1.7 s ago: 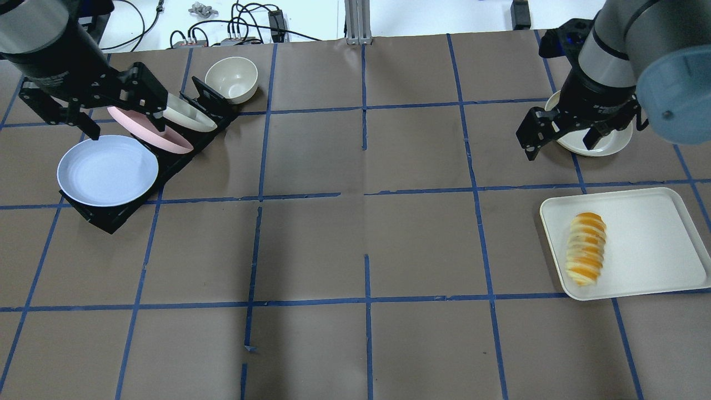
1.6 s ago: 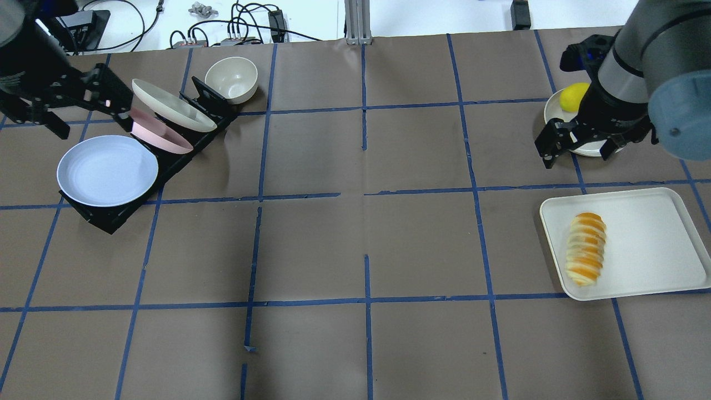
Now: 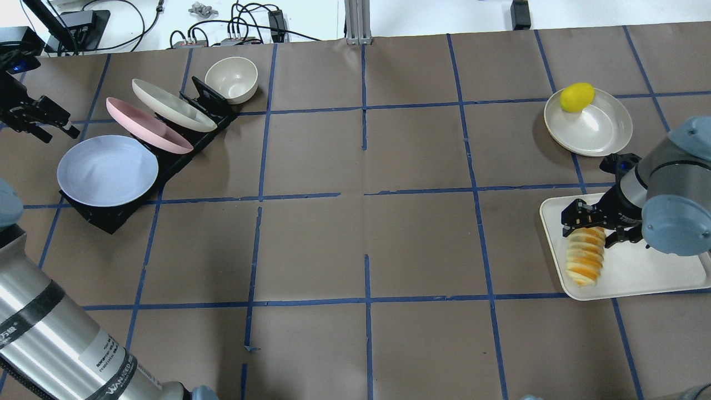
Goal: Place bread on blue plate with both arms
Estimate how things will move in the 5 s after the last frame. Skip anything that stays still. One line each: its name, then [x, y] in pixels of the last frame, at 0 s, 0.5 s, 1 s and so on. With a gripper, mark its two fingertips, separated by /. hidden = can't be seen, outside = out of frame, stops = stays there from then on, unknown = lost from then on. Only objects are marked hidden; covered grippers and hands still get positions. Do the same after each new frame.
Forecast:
blue plate: [108, 171] [108, 170] [109, 169] [98, 166] [72, 166] [84, 185] [149, 192] [241, 184] [331, 172] [358, 171] [370, 176]
striped bread loaf: [585, 248] [592, 246] [598, 244] [618, 232] [603, 194] [549, 172] [527, 164] [522, 163] [513, 168] [472, 174] [410, 179]
robot's left gripper: [46, 140]/[72, 136] [67, 161]/[89, 156] [77, 165]/[85, 163] [69, 157]/[71, 157] [35, 155]/[38, 154] [33, 174]/[36, 173] [122, 181]/[126, 180] [239, 167]/[243, 167] [305, 159]/[308, 159] [333, 158]/[336, 158] [282, 139]/[307, 136]
robot's right gripper: [565, 233]/[603, 244] [561, 241]/[593, 250] [574, 238]/[585, 241] [606, 225]/[617, 228] [594, 187]/[605, 188] [527, 165]/[536, 164] [505, 159]/[515, 156] [505, 160]/[514, 157] [492, 164]/[501, 162] [425, 169]/[432, 166] [400, 173]/[408, 171]

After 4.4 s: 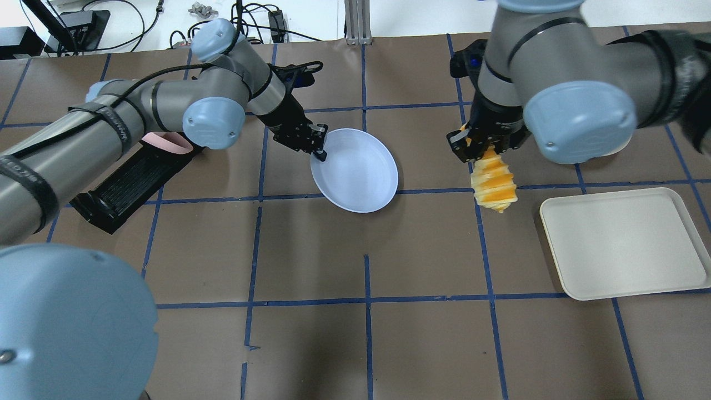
blue plate: [354, 170] [368, 175] stops
striped bread loaf: [489, 172] [420, 178] [403, 177] [385, 171] [372, 171] [373, 173] [363, 173] stops
robot's left gripper: [330, 158]/[333, 158] [303, 143]/[323, 142] [218, 135]/[257, 130] [158, 122]/[209, 119] [139, 132]/[196, 128] [140, 141]/[197, 137] [155, 137]/[210, 131] [155, 134]/[211, 127] [155, 135]/[211, 128] [143, 134]/[200, 129] [134, 134]/[193, 130]
robot's right gripper: [444, 167]/[452, 165] [402, 173]/[409, 171] [394, 170]/[401, 168] [376, 165]/[383, 164] [366, 166]/[372, 165] [366, 169]/[374, 167] [353, 164]/[384, 157] [353, 150]/[391, 140] [400, 95]/[445, 86] [457, 45]/[510, 39] [473, 68]/[532, 62]

